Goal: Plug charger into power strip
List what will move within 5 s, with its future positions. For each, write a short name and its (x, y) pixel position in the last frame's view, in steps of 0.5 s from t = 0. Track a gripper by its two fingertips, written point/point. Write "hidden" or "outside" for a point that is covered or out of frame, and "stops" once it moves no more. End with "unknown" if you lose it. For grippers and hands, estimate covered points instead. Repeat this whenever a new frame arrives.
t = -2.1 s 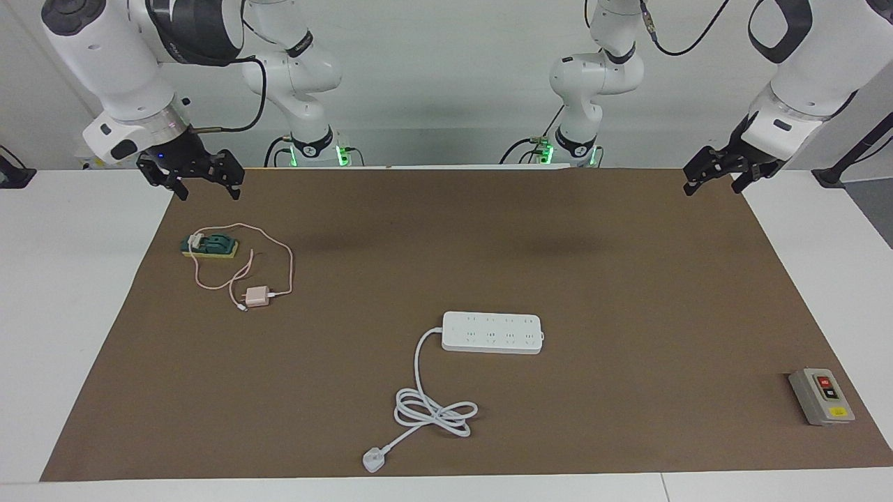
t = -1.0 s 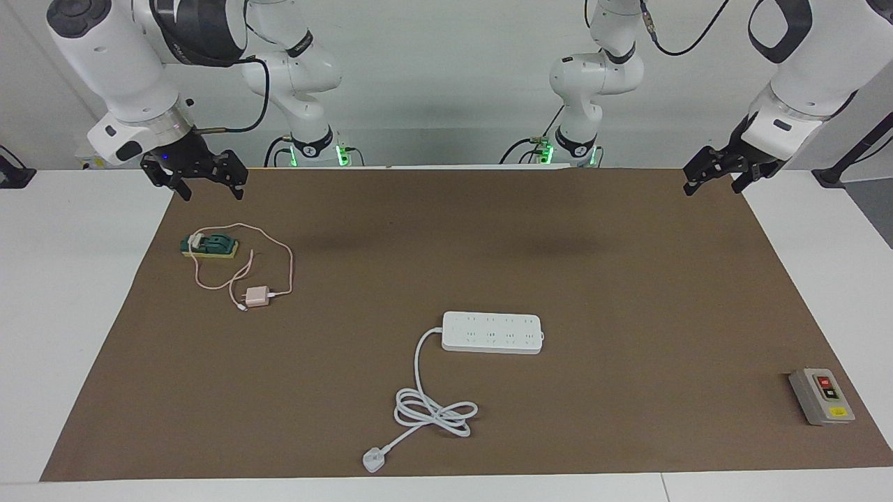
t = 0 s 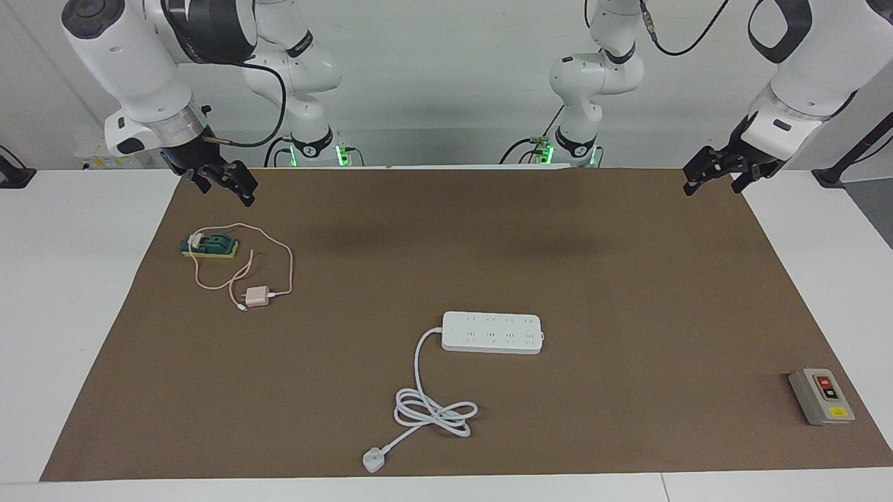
robot's left gripper: (691, 190)/(735, 187) (691, 190)/(735, 187) (691, 187)/(736, 185) (701, 172)/(746, 172) (653, 191)/(687, 201) (599, 211)/(620, 230) (561, 250)/(568, 271) (516, 270)/(512, 292) (488, 258)/(484, 280) (485, 253)/(481, 274) (486, 246)/(481, 268)
robot's right gripper: (208, 190)/(249, 202) (232, 193)/(250, 223) (228, 214)/(230, 252) (229, 227)/(221, 264) (234, 232)/(233, 267) (246, 261)/(246, 294) (253, 276)/(253, 308) (250, 277)/(252, 309) (251, 279)/(253, 310) (253, 285)/(255, 307) (259, 290)/(259, 306)

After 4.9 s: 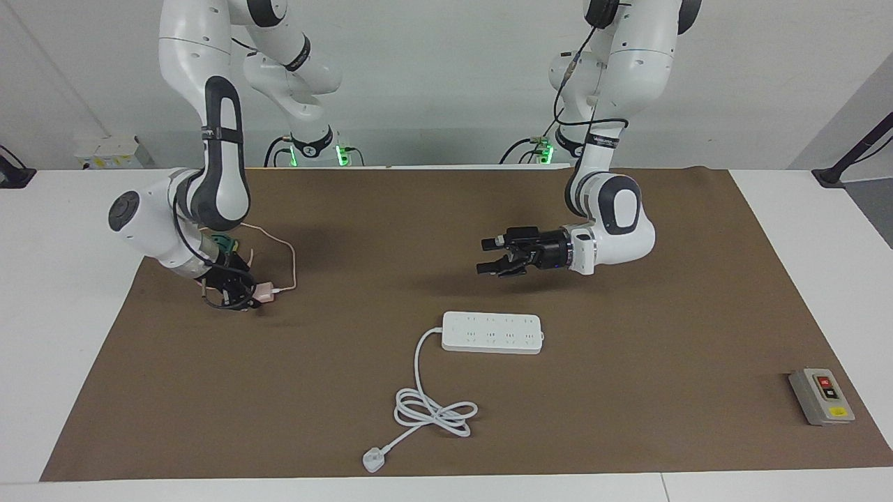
pink charger with cable: (262, 291) (279, 286) (338, 259) (403, 234) (431, 230) (444, 254) (469, 258) (481, 257) (484, 257) stops
robot's right gripper: (257, 290)/(258, 305) (274, 284)/(274, 301) (331, 255)/(331, 273) (399, 227)/(400, 245) (424, 226)/(427, 242) (433, 252)/(436, 269) (459, 258)/(463, 275) (469, 253)/(473, 270) stops

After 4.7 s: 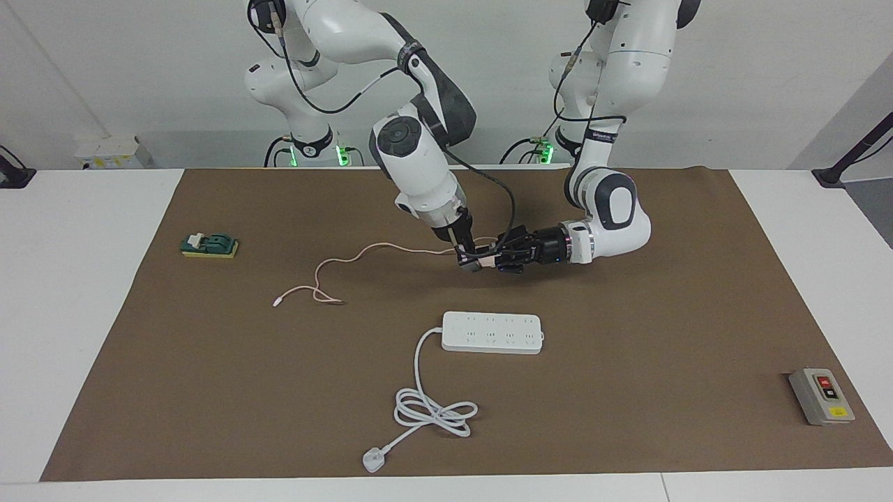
pink charger with cable: (486, 258) (492, 255) (503, 253) (546, 258) (557, 257) (567, 257) (567, 254) (565, 251) (562, 248) stops
robot's left gripper: (480, 254)/(480, 263) (483, 253)/(483, 261) (494, 249)/(495, 258) (543, 257)/(549, 264) (552, 257)/(559, 263) (552, 257)/(559, 263) (560, 254)/(568, 259) (560, 254)/(568, 259) (556, 247)/(564, 252) stops
robot's right gripper: (473, 253)/(477, 270) (474, 252)/(479, 271) (458, 251)/(463, 285) (386, 248)/(395, 282) (306, 233)/(322, 265) (265, 220)/(296, 242) (251, 217)/(287, 234) (242, 219)/(282, 233) (237, 219)/(279, 229) (213, 205)/(258, 210) (208, 212)/(252, 220)

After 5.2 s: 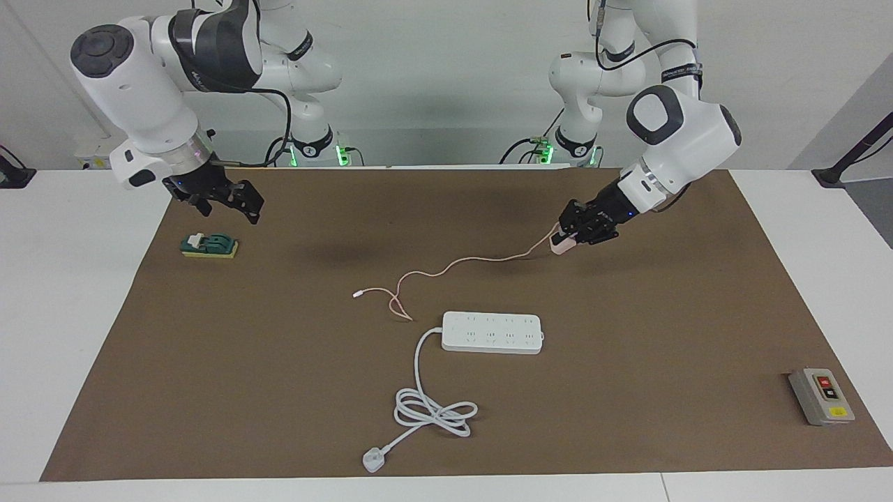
pink charger with cable: (564, 243) (565, 242) (566, 241) (568, 240) (571, 240) (576, 240) (592, 235) (625, 223) (620, 222) (614, 228) (586, 259)
robot's left gripper: (555, 245)/(564, 250) (557, 241)/(566, 246) (557, 241)/(566, 246) (561, 240)/(571, 244) (563, 240)/(574, 244) (563, 240)/(574, 244) (569, 240)/(580, 243) (624, 218)/(638, 218) (618, 221)/(631, 220) (616, 234)/(623, 228) (588, 267)/(588, 256)

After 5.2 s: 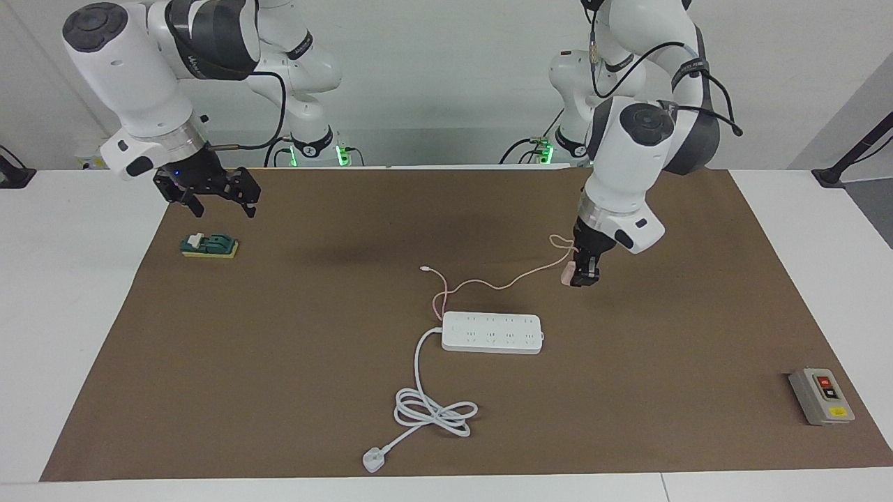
pink charger with cable: (572, 275) (553, 293) (541, 305) (537, 310) (533, 306) (529, 306) stops
robot's left gripper: (576, 284)/(576, 273) (556, 302)/(554, 290) (550, 313)/(548, 301) (544, 319)/(543, 308) (539, 314)/(538, 302) (536, 314)/(535, 303) stops

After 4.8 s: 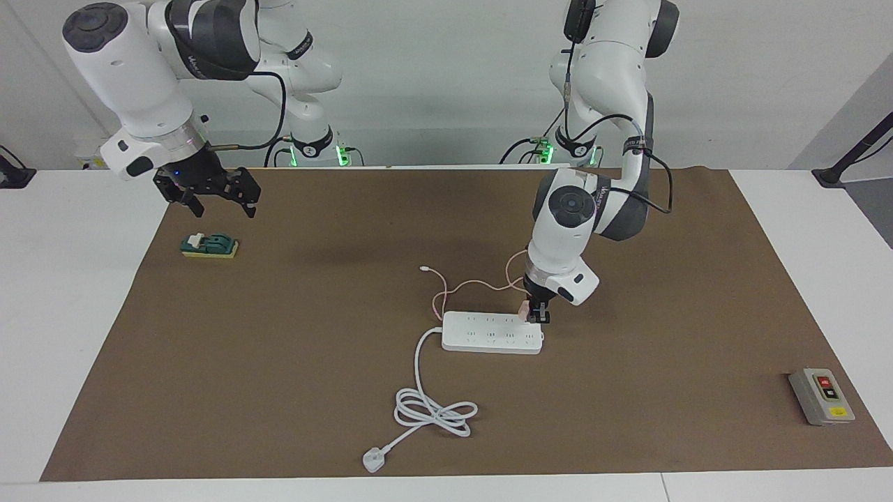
robot's left gripper: (532, 319)/(530, 307) (532, 320)/(530, 308) (534, 321)/(532, 309) (534, 323)/(532, 311) (534, 323)/(532, 311) (533, 323)/(532, 311) (532, 325)/(531, 313) (532, 325)/(531, 313) (535, 328)/(533, 306) (564, 314)/(557, 278) (619, 276)/(616, 241)

